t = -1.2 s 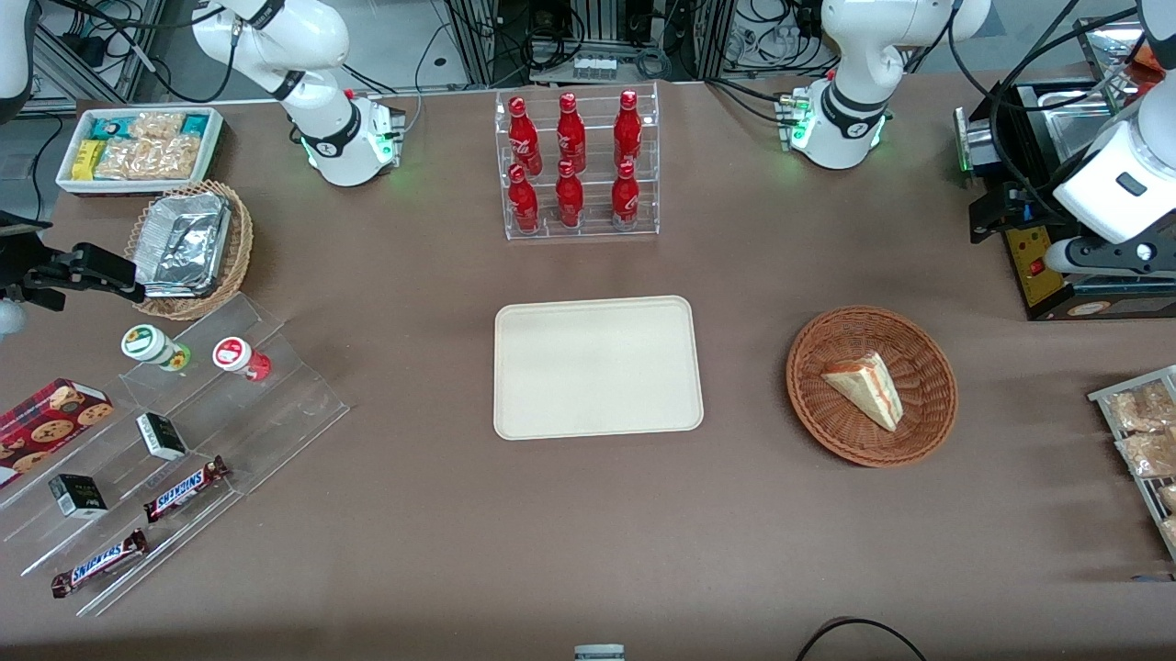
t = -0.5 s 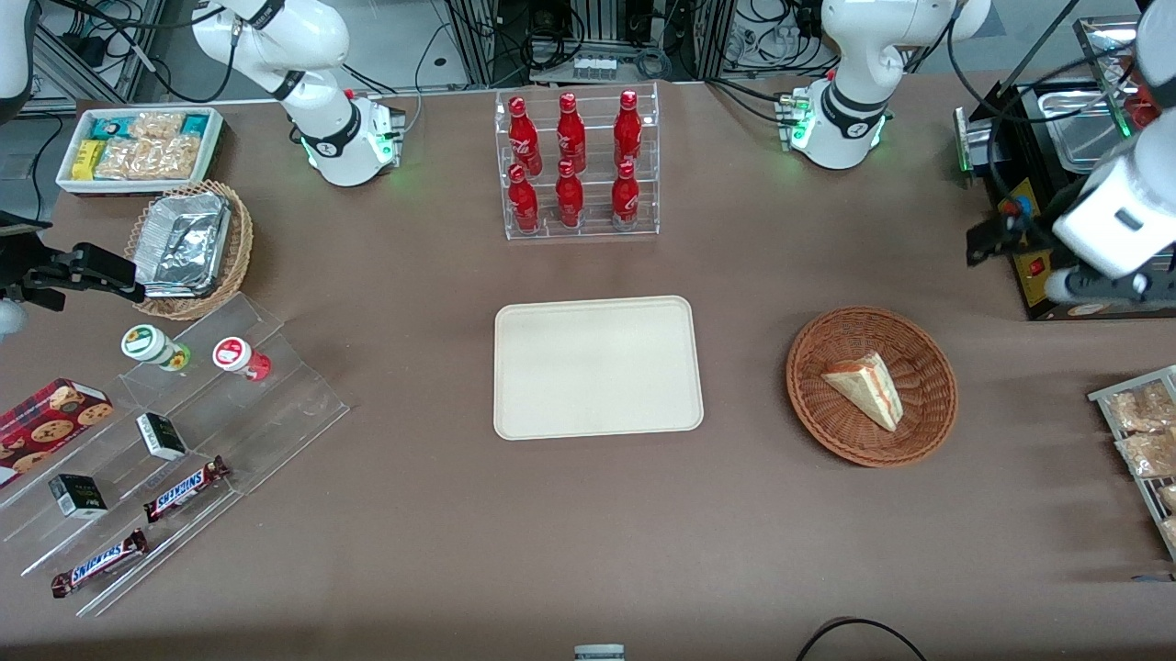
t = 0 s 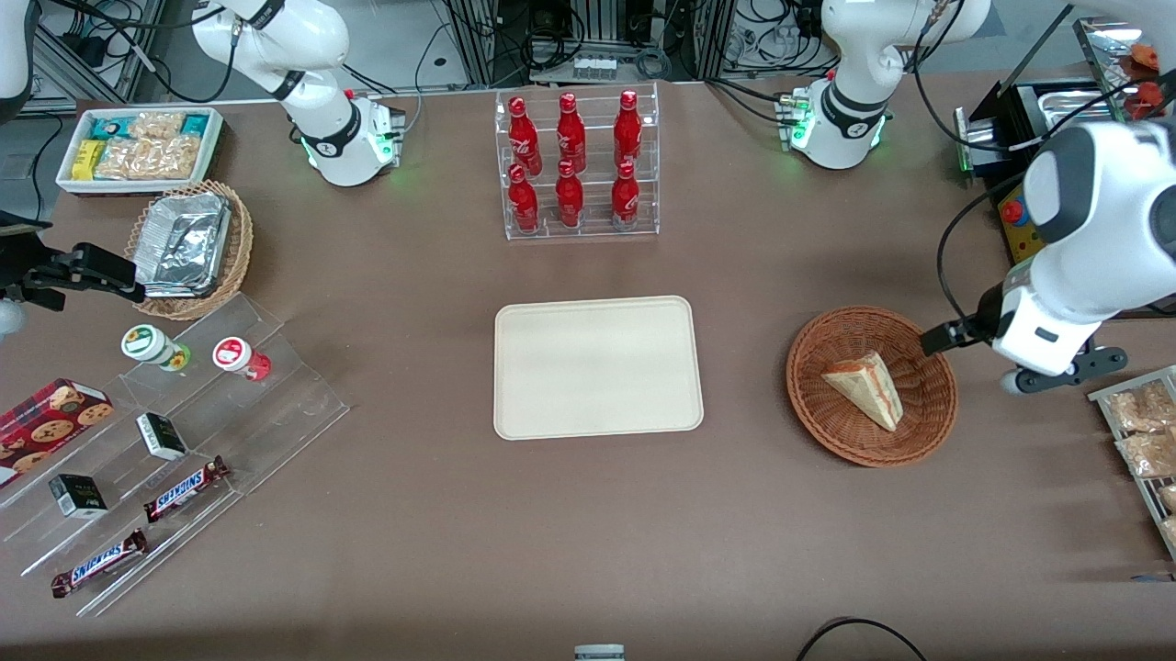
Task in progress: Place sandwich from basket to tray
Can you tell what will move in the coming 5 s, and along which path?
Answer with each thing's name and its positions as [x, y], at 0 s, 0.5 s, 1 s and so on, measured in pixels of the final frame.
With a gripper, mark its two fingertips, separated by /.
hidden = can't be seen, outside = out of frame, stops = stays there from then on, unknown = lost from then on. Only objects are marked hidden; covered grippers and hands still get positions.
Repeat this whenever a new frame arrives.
triangular sandwich: [867, 389] [867, 389] [867, 389] [867, 389] [856, 388] [793, 380] [731, 372] [673, 365] [635, 361] [597, 357] [586, 356]
gripper: [928, 349]/[987, 333] [892, 389]/[934, 356] [867, 388]/[902, 355] [859, 389]/[894, 357] [850, 383]/[868, 366] [878, 371]/[888, 364] [785, 350]/[794, 347] [662, 332]/[671, 331] [597, 334]/[606, 334] [583, 335]/[591, 336] [575, 336]/[596, 335]

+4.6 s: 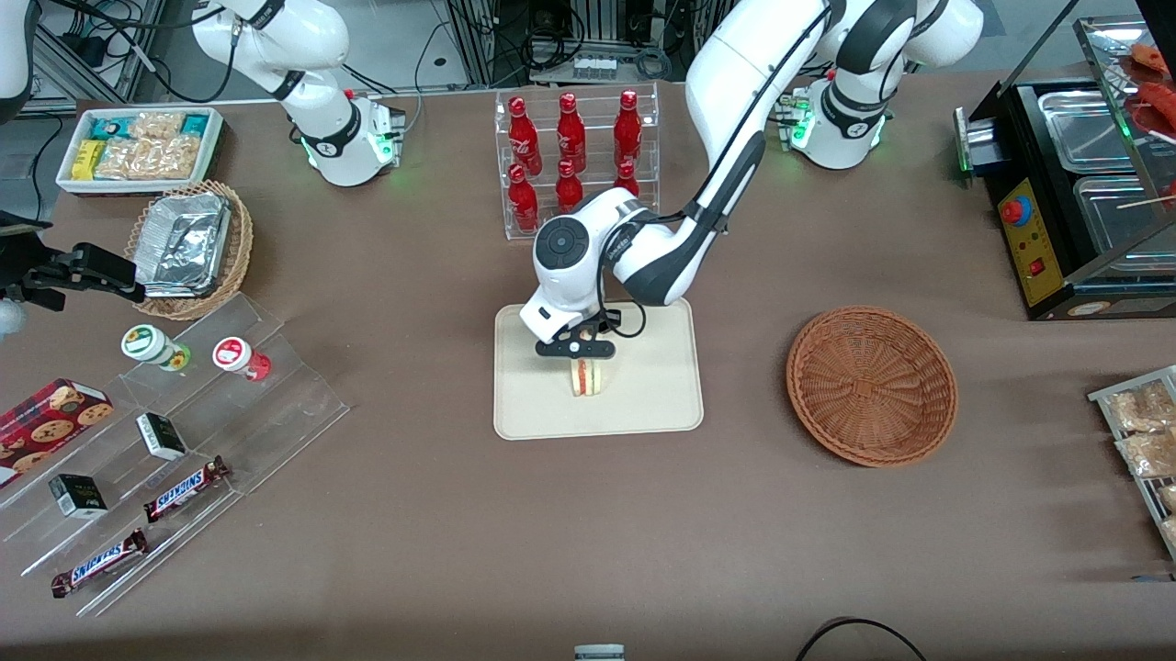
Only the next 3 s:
gripper: [582, 335]/[590, 335] [569, 338]/[600, 337] [586, 339]/[640, 332] [708, 335]/[771, 314] [822, 316]/[890, 295] [932, 271]/[1006, 258] [961, 235]/[1037, 226]

